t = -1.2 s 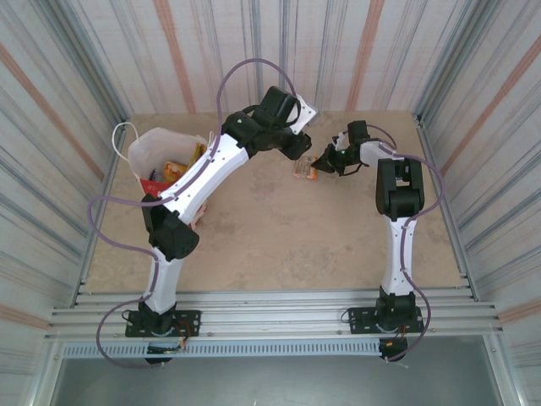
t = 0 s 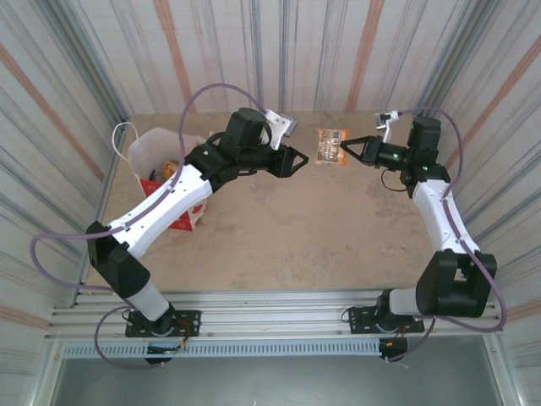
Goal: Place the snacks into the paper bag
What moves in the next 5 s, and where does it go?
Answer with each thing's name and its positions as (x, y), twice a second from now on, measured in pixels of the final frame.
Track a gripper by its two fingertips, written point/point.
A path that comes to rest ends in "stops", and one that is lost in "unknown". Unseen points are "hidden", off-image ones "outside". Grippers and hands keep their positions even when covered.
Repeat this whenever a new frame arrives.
small clear and orange snack packet: (331, 146) (329, 147) (326, 148) (309, 141) (241, 106) (186, 96) hidden (172, 171) stops
robot's left gripper: (294, 155)/(306, 160) (308, 149)/(318, 154) (317, 148)/(322, 151) (315, 149)/(316, 150) (251, 112)/(253, 112) (173, 112)/(175, 113) (158, 140)/(166, 142) (136, 124)/(159, 128) (104, 140)/(128, 137) (108, 143)/(128, 139) (127, 137)/(127, 137)
robot's right gripper: (341, 145)/(341, 145) (340, 147)/(340, 147) (336, 147)/(336, 147) (335, 147)/(337, 146) (311, 157)/(315, 155) (291, 162)/(296, 160) (283, 162)/(287, 161) (267, 167)/(272, 165) (257, 173)/(262, 171) (253, 175)/(258, 174) (240, 165)/(246, 165)

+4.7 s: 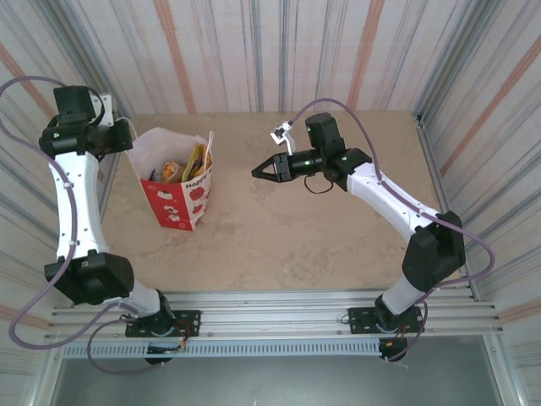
small clear and orange snack packet: (172, 171) (172, 171) (172, 171) (175, 170) (206, 175) (243, 182) (273, 188) stops
red and white paper bag: (173, 178) (174, 178) (174, 178) (179, 176) (213, 180) (253, 187) (286, 192) stops
robot's left gripper: (123, 138)/(123, 138) (128, 137)/(128, 137) (128, 137)/(128, 137) (130, 136)/(130, 136) (180, 130)/(180, 130) (239, 151)/(239, 151) (232, 142)/(256, 146) (164, 150)/(202, 153) (149, 195)/(180, 192) (163, 199)/(192, 199) (161, 193)/(189, 191)
robot's right gripper: (253, 175)/(258, 173) (223, 160)/(230, 162) (207, 144)/(214, 149) (209, 136)/(209, 136) (267, 111)/(267, 111) (314, 131)/(314, 131) (327, 131)/(335, 139) (355, 152)/(380, 159) (359, 190)/(385, 195) (355, 190)/(382, 192) (360, 184)/(387, 186)

